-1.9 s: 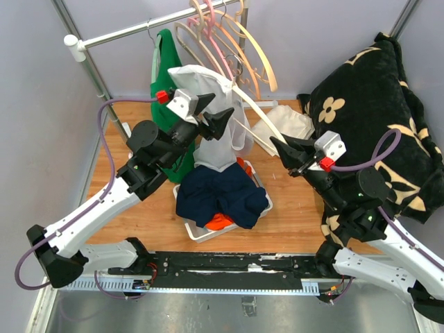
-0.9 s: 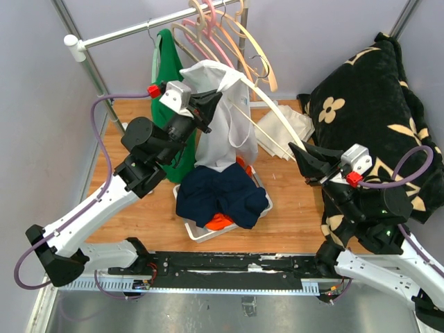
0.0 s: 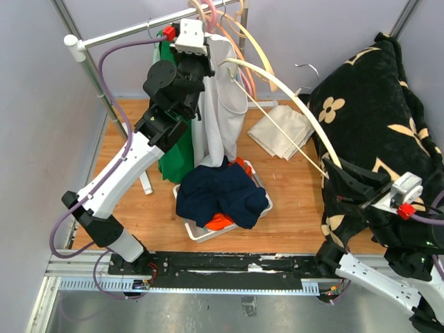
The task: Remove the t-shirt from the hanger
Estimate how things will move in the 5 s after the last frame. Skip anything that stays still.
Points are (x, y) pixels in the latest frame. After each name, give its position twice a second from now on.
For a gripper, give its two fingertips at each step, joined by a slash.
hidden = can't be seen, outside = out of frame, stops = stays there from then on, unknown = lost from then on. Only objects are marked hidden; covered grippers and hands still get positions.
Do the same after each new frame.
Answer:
white t-shirt: (218, 104) (219, 109) (203, 103) (189, 108) (205, 141) (218, 169) (217, 184) (221, 189) stops
cream hanger: (287, 112) (301, 107) (300, 103) (295, 100) (294, 99) (285, 96) (275, 88) (260, 82) (239, 80) (221, 76) (209, 67)
robot's left gripper: (204, 36)/(205, 37) (207, 54)/(208, 54) (194, 32)/(195, 33) outside (211, 47)/(212, 47) (212, 110)/(212, 110) (218, 151)/(218, 152) (228, 185)/(228, 185) (233, 191)/(233, 192) (220, 173)/(236, 186) (205, 169)/(222, 182)
robot's right gripper: (325, 156)/(328, 153) (340, 157)/(344, 154) (334, 148)/(338, 146) (326, 145)/(330, 143) (327, 144)/(331, 142) (321, 141)/(325, 139) (301, 132)/(305, 130) (291, 124)/(295, 122) (273, 121)/(276, 119) (246, 106)/(249, 104) (234, 84)/(237, 82)

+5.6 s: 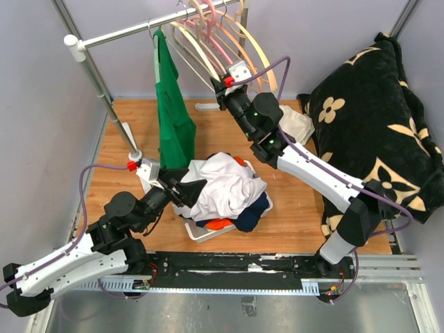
cream hanger: (194, 56) (190, 60) (191, 65) stops
mint green hanger: (158, 62) (161, 64) (157, 64) (157, 64) (157, 64) (158, 64) (160, 66) (163, 66) (165, 66) (165, 65) (172, 69)
robot's left gripper: (189, 169)/(206, 178) (177, 166)/(198, 175) (171, 168)/(192, 174) (168, 172)/(190, 177) (161, 175)/(181, 179) (156, 178)/(177, 180) (156, 177)/(177, 180) (156, 177)/(177, 180) (157, 177)/(177, 179) (160, 174)/(181, 177) (163, 168)/(186, 170)
robot's right gripper: (212, 76)/(215, 75) (205, 83)/(216, 77) (211, 76)/(228, 66) (183, 86)/(200, 71) (157, 101)/(172, 88) (152, 101)/(169, 91) (162, 98)/(179, 90) (169, 97)/(180, 92) (177, 92)/(180, 90) (179, 90)/(182, 88) (187, 91)/(190, 88)

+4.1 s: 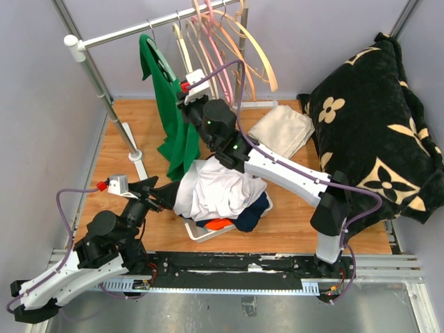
green t-shirt: (174, 110) (175, 107) (187, 112) (207, 126) (217, 136) (222, 140) stops
mint green hanger: (165, 67) (165, 65) (177, 73) (204, 95) (220, 108) (225, 114) (228, 112) (229, 105) stops
robot's left gripper: (158, 176)/(178, 179) (162, 172)/(183, 175) (162, 162)/(185, 164) (170, 132)/(197, 136) (181, 106)/(208, 111) (189, 93)/(210, 97) (210, 95)/(211, 96) (211, 98)/(230, 109) (200, 87)/(222, 103) (214, 80)/(236, 98) (224, 81)/(238, 92)
robot's right gripper: (178, 92)/(181, 91) (179, 89)/(183, 87) (195, 98)/(199, 95) (236, 125)/(239, 122) (259, 144)/(262, 141) (261, 148)/(264, 145) (261, 146)/(264, 143) (261, 139)/(264, 137) (260, 139)/(263, 137) (258, 141)/(261, 138) (256, 142)/(259, 140)

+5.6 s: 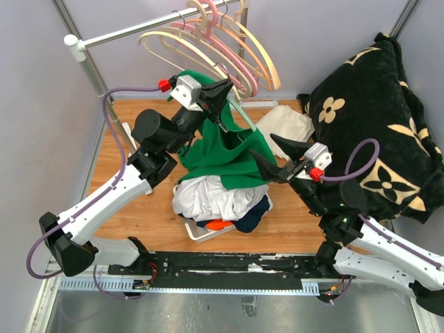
green t-shirt: (222, 139) (223, 125) (223, 119) (220, 115) (210, 119) (206, 126) (203, 133) (205, 136) stops
mint green hanger: (225, 106) (216, 78) (216, 68) (213, 68) (219, 68) (217, 86) (216, 107) (219, 114) (221, 116) (221, 117) (226, 119)
robot's left gripper: (230, 80)/(231, 81) (217, 46)/(218, 46) (221, 37)/(222, 37) (197, 11)/(198, 12) (194, 13)/(195, 13) (202, 43)/(203, 43) (208, 65)/(209, 65) (215, 73)/(215, 74) (219, 77)/(220, 77) (221, 77)/(222, 78) (213, 78)/(226, 84)
robot's right gripper: (252, 149)/(270, 133) (265, 154)/(284, 137) (264, 149)/(264, 148) (266, 156)/(267, 155) (258, 161)/(262, 158) (270, 156)/(288, 144) (281, 149)/(299, 133) (246, 148)/(261, 133) (246, 139)/(257, 130) (253, 133)/(256, 131) (261, 137)/(264, 135)

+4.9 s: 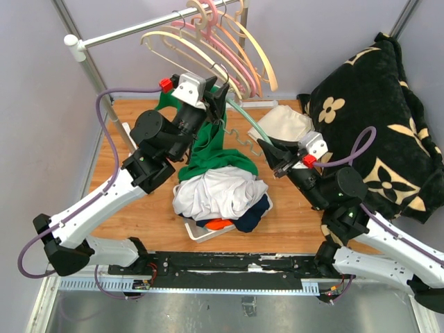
green t-shirt: (207, 137) (207, 135) (207, 131) (206, 129) (205, 129) (205, 128) (206, 128) stops
mint green hanger: (226, 119) (224, 123) (226, 119) (228, 117) (228, 117) (230, 117) (232, 116) (235, 116) (235, 116) (235, 116) (240, 115)
robot's left gripper: (215, 77)/(227, 82) (192, 95)/(211, 104) (200, 100)/(221, 112) (208, 105)/(226, 115) (217, 107)/(218, 107) (204, 102)/(204, 103) (212, 109)/(215, 111) (212, 109)/(213, 109) (211, 98)/(230, 110) (221, 99)/(222, 99) (211, 95)/(212, 95)
robot's right gripper: (260, 137)/(263, 134) (263, 140)/(266, 138) (263, 139)/(266, 137) (267, 139)/(269, 137) (266, 140)/(269, 138) (273, 141)/(276, 138) stops

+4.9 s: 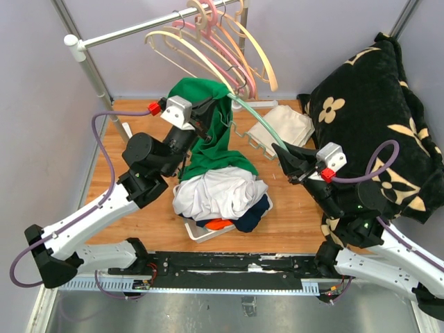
green t-shirt: (208, 127) (211, 127) (212, 127) (207, 123) (193, 101) (203, 109) (211, 161) (210, 174) (212, 175) (215, 180) (214, 181)
mint green hanger: (236, 115) (254, 116) (273, 114) (294, 107) (318, 102) (315, 101) (305, 101) (285, 96) (283, 89) (255, 84) (236, 89)
robot's left gripper: (216, 97)/(216, 97) (192, 63)/(193, 63) (189, 64)/(189, 64) (192, 63)/(193, 63) (176, 6)/(177, 6) (189, 2)/(189, 3) (207, 106)/(208, 106) (218, 156)/(218, 156) (231, 187)/(231, 187) (239, 209)/(240, 209) (236, 200)/(247, 213)
robot's right gripper: (274, 141)/(277, 139) (285, 145)/(288, 143) (313, 153)/(316, 151) (329, 143)/(332, 141) (344, 139)/(348, 138) (341, 137)/(344, 136) (331, 135)/(335, 134) (311, 130)/(314, 129) (311, 126)/(315, 125) (289, 122)/(293, 120) (274, 123)/(278, 120)

